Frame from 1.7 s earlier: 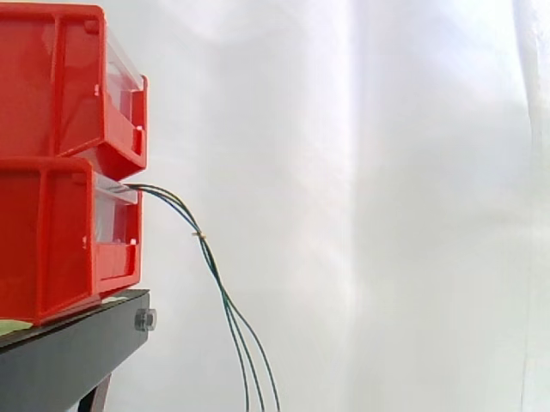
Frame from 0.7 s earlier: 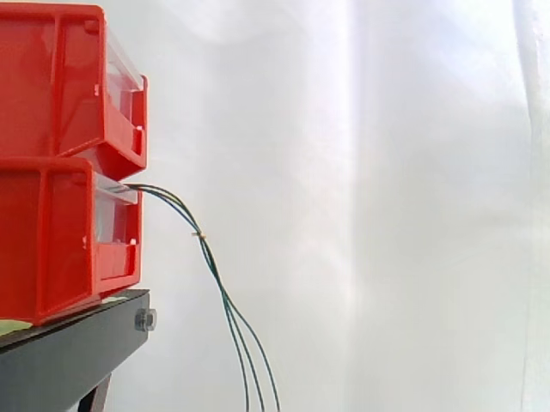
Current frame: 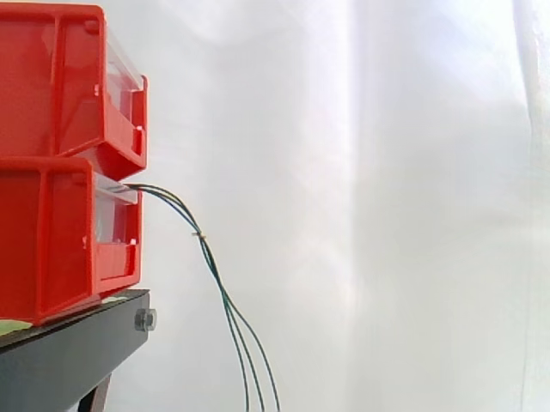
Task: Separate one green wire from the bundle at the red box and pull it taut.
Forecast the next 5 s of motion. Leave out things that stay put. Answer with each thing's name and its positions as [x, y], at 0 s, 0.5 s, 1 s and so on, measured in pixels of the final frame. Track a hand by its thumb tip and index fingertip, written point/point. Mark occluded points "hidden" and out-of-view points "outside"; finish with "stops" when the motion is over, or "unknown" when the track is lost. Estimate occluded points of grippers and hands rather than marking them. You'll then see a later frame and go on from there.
five-fingered robot hand: outside outside outside outside outside outside [548, 62]/[443, 170] [507, 113]/[365, 220] [378, 196]/[256, 290] [301, 257]/[186, 342] [276, 249]/[157, 330]

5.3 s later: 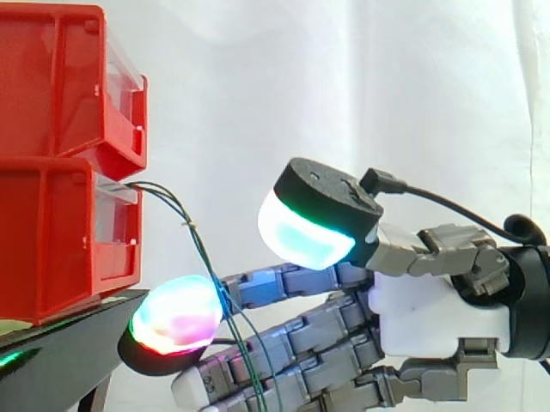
single green wire: [217, 280] [227, 280] [216, 282] [217, 282] [218, 282] [218, 282] [221, 281] [237, 278] [242, 275] [239, 270] [261, 258]
green wire pair with yellow tie: [216, 283] [218, 282] [212, 284] [216, 283] [216, 283] [215, 283] [217, 283] [228, 281] [230, 279] [223, 277] [246, 270]
five-fingered robot hand: [270, 229]/[143, 315] [252, 213]/[133, 298] [230, 238]/[118, 313] [219, 227]/[117, 303] [222, 214]/[135, 285] [235, 241]/[160, 308] [248, 265]/[182, 328] [246, 233]/[186, 297] [241, 214]/[182, 280] [229, 196]/[165, 265] [224, 201]/[181, 243]

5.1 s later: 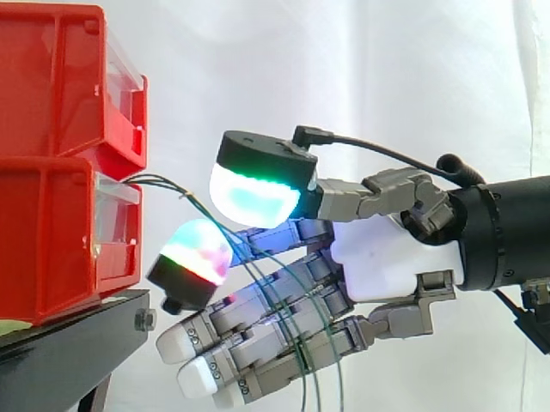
single green wire: [266, 255] [307, 240] [289, 270] [278, 283] [294, 257] [309, 232] [335, 215] [360, 197] [370, 192] [376, 197] [373, 205]
green wire pair with yellow tie: [253, 269] [285, 252] [276, 274] [270, 285] [280, 267] [290, 249] [306, 231] [322, 214] [326, 215] [318, 228] [215, 282]
five-fingered robot hand: [223, 203]/[186, 239] [228, 187]/[210, 222] [243, 231]/[233, 272] [245, 254]/[239, 291] [234, 222]/[228, 255] [223, 191]/[217, 219] [238, 175]/[231, 202] [252, 160]/[245, 185] [272, 165]/[257, 178] [285, 187]/[263, 187] [278, 165]/[263, 182]

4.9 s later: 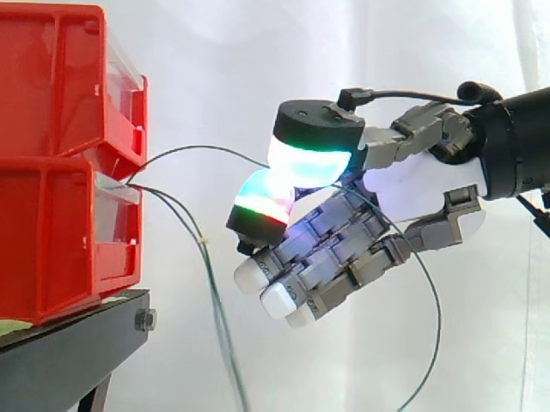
single green wire: [375, 206] [366, 202] [364, 192] [372, 186] [373, 176] [372, 175] [367, 170] [366, 167] [372, 184] [376, 207] [351, 253]
green wire pair with yellow tie: [213, 282] [224, 279] [222, 280] [219, 281] stops
five-fingered robot hand: [281, 171]/[264, 183] [266, 142]/[260, 181] [261, 137]/[260, 176] [269, 137]/[267, 172] [270, 134]/[274, 167] [274, 133]/[277, 167] [275, 132]/[280, 162] [277, 132]/[283, 159] [289, 155]/[295, 178] [315, 187]/[323, 207] [336, 244]/[346, 262]

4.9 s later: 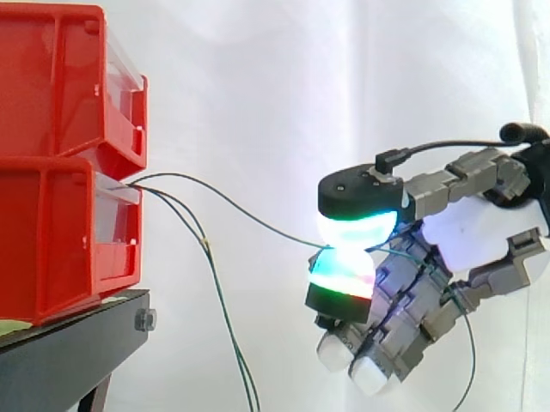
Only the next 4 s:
single green wire: [351, 248] [354, 270] [375, 253] [372, 226] [370, 204] stops
five-fingered robot hand: [333, 239]/[343, 257] [352, 260]/[360, 280] [390, 247]/[391, 269] [383, 219]/[380, 241] [378, 197]/[371, 220] stops

